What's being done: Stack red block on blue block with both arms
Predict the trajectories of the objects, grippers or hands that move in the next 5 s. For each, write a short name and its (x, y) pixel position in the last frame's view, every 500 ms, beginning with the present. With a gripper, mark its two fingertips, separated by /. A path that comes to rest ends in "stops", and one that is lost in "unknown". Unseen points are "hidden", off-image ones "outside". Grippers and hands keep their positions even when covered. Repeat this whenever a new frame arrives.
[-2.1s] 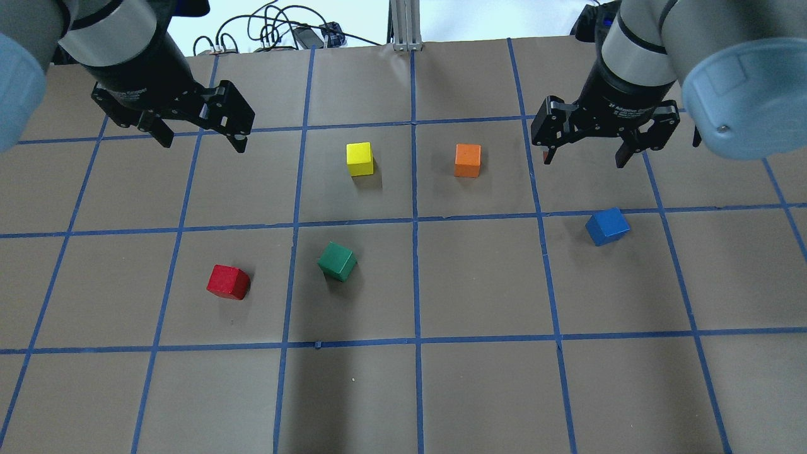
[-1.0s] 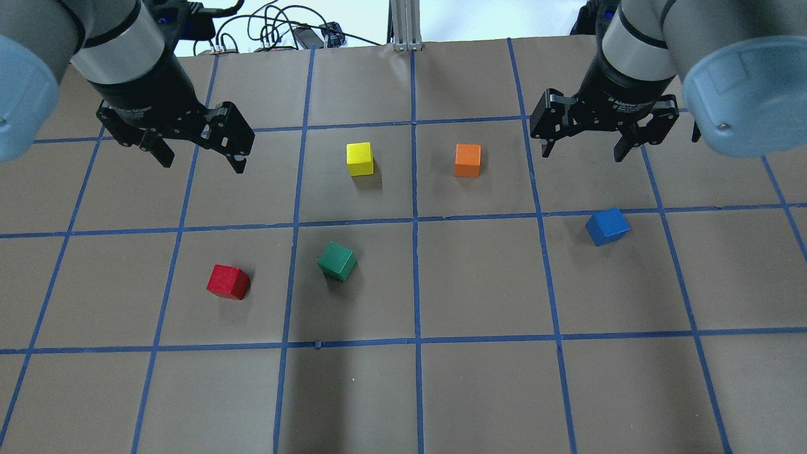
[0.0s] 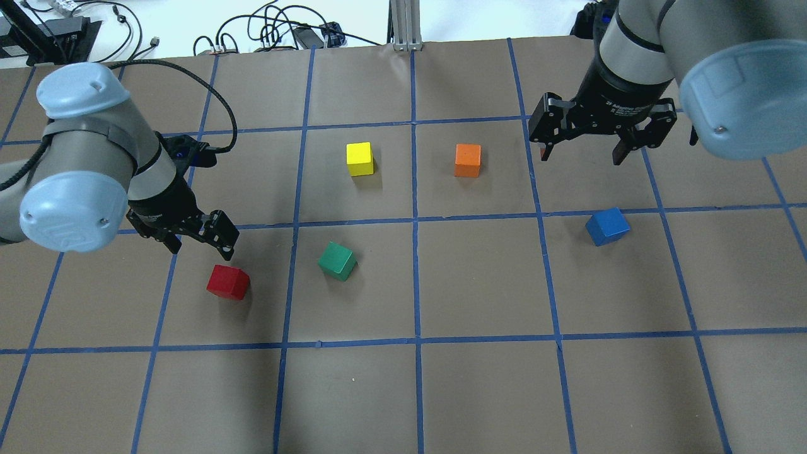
red block: (228, 282) (228, 282) (228, 281) (226, 256) (269, 210) (314, 204) (359, 208) (403, 212) (415, 213) stops
robot's left gripper: (180, 248)/(229, 254) (199, 263)/(241, 275) (209, 270)/(247, 281) (216, 247)/(240, 253) (281, 188)/(308, 189) (370, 191)/(397, 189) (394, 205)/(421, 204) (373, 183)/(418, 181) (280, 156)/(331, 159) (208, 138)/(269, 142) (178, 123)/(245, 128)
robot's right gripper: (546, 155)/(612, 159) (546, 154)/(612, 159) (548, 155)/(614, 159) (549, 155)/(615, 160) (548, 157)/(614, 161) (548, 157)/(614, 161) (548, 157)/(614, 161) (546, 157)/(612, 161) (536, 163)/(598, 167) (462, 158)/(516, 167) (404, 180)/(453, 187)

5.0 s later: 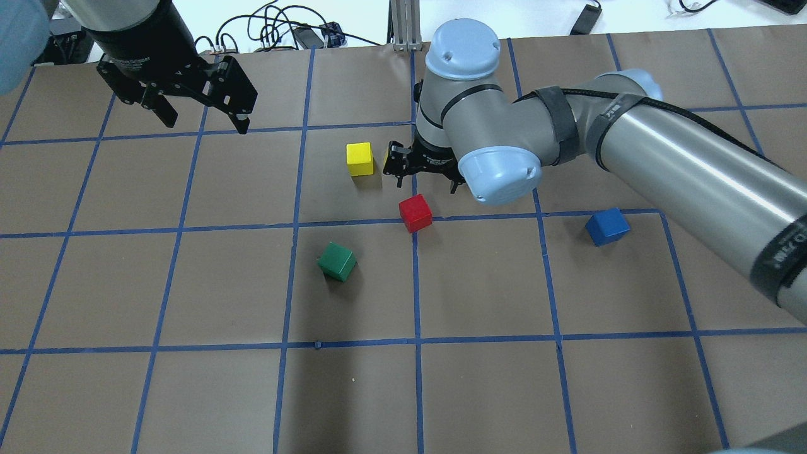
red block: (415, 213) (415, 213) (416, 214) (417, 214) (433, 205) (458, 190) (508, 192) (568, 201) (629, 210) (630, 220) (624, 219)
robot's left gripper: (178, 122)/(244, 128) (177, 119)/(245, 121) (180, 113)/(248, 114) (174, 109)/(243, 112) (177, 111)/(245, 113) stops
robot's right gripper: (403, 181)/(452, 187) (395, 201)/(440, 199) (394, 211)/(437, 206) (390, 214)/(431, 208) (398, 216)/(423, 212) (421, 196)/(449, 194) (516, 173)/(547, 172) (574, 191)/(605, 187) (615, 211)/(643, 203) (612, 224)/(639, 216) (608, 221)/(634, 213)

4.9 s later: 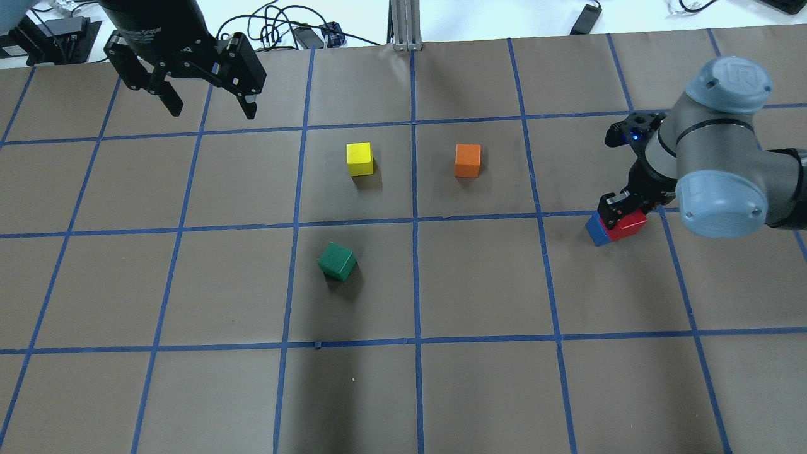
robot's right gripper: (608, 223)/(634, 215) (608, 217)/(634, 209) (606, 220)/(631, 212) (605, 220)/(631, 212) (605, 218)/(631, 210) (605, 214)/(631, 206) (605, 214)/(631, 206) (605, 217)/(631, 209) (603, 218)/(634, 209) (602, 215)/(647, 203) (624, 186)/(677, 177)

